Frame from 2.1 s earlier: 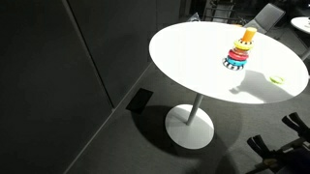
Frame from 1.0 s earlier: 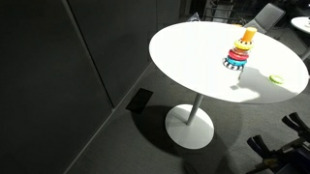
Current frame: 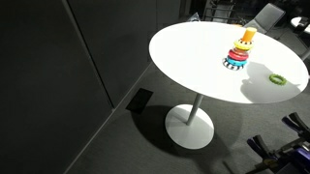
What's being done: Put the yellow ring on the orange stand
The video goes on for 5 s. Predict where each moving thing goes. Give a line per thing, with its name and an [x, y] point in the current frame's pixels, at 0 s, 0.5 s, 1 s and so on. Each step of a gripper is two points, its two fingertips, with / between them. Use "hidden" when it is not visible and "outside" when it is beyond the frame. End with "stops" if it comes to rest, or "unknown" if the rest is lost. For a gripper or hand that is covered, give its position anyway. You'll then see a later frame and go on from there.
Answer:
gripper: outside/[296, 35] [308, 48]/[290, 51] [307, 52]/[289, 55] [305, 57]/[287, 60] [298, 65]/[280, 67] [287, 69]/[271, 72] [286, 74]/[269, 77] [289, 76]/[271, 78] [288, 78]/[270, 79] [288, 78]/[270, 79] [285, 80]/[270, 80]

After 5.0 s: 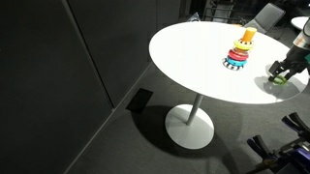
yellow-green ring: [279, 80] [278, 76] [280, 62] [282, 47] [276, 35] [269, 27] [262, 23] [256, 25] [253, 28] stops
gripper: [285, 80]/[270, 80] [283, 76]/[270, 76] [286, 64]/[272, 64] [287, 49]/[273, 49] [281, 35]/[267, 35] [272, 26]/[259, 24] [266, 24]/[253, 22] [261, 27]/[248, 24] [257, 30]/[244, 28] [258, 32]/[244, 30] [262, 30]/[245, 29]

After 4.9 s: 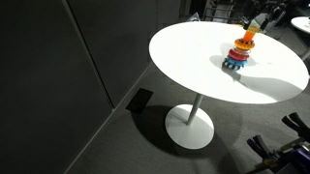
yellow-green ring: [254, 29] [252, 31] [252, 31] [251, 31] [251, 30] [251, 30] [251, 31] [251, 31] [251, 31] [250, 34] [248, 37]
gripper: [261, 31]/[245, 30] [264, 29]/[245, 29] [264, 29]/[245, 28] [262, 28]/[244, 26] [263, 26]/[245, 23] [266, 24]/[248, 22] [267, 26]/[248, 23] [267, 28]/[248, 26] [267, 30]/[248, 28] [267, 32]/[248, 30] [266, 34]/[248, 32]

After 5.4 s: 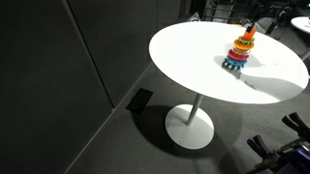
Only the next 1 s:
gripper: [267, 34]/[249, 33] [273, 30]/[255, 30] [287, 23]/[267, 25]

